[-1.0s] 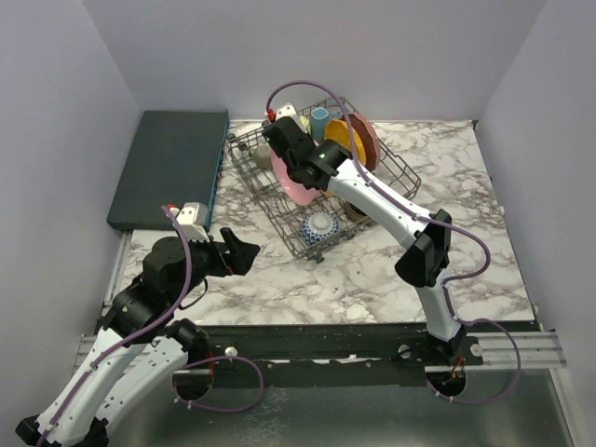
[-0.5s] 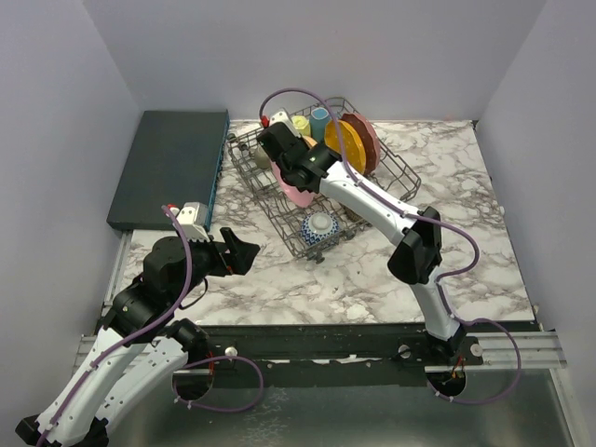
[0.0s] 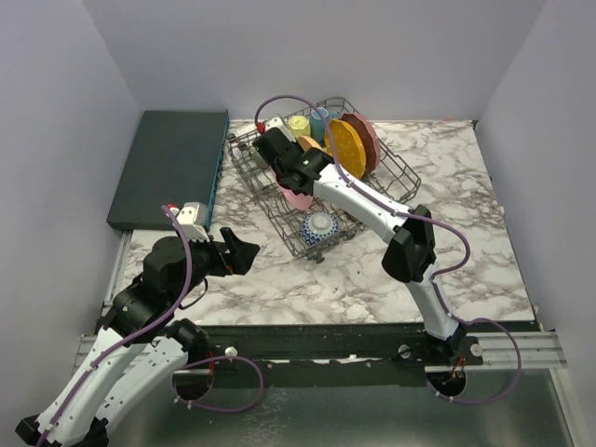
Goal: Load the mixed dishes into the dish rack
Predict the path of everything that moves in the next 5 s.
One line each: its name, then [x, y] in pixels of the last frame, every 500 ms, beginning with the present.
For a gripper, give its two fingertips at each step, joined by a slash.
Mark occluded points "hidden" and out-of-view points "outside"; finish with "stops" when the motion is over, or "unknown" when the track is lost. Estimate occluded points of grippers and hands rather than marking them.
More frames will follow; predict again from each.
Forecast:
robot's right gripper: [303, 166]/[305, 164] [301, 165]/[303, 163] [299, 164]/[301, 162] [292, 169]/[299, 165] [287, 173]/[301, 164] [278, 179]/[298, 168] [272, 180]/[294, 169] [268, 173]/[292, 162] [267, 160]/[295, 150] [281, 170]/[311, 160] [322, 170]/[349, 165]

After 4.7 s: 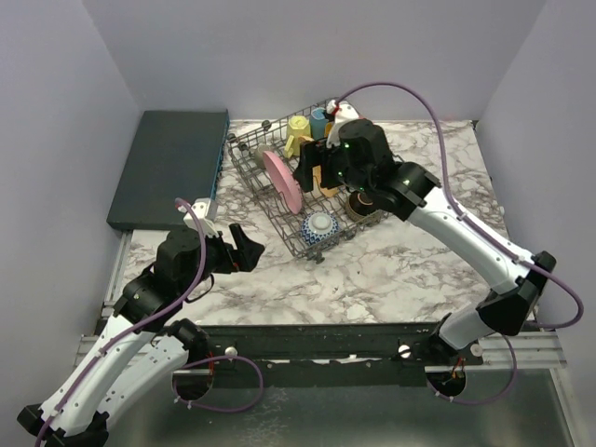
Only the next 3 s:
robot's right gripper: [296, 172]/[326, 163] [339, 175]/[363, 173] [357, 209]/[372, 212] [361, 232]/[375, 232] [365, 234]/[381, 231] [371, 233]/[388, 228] [370, 233]/[387, 229]

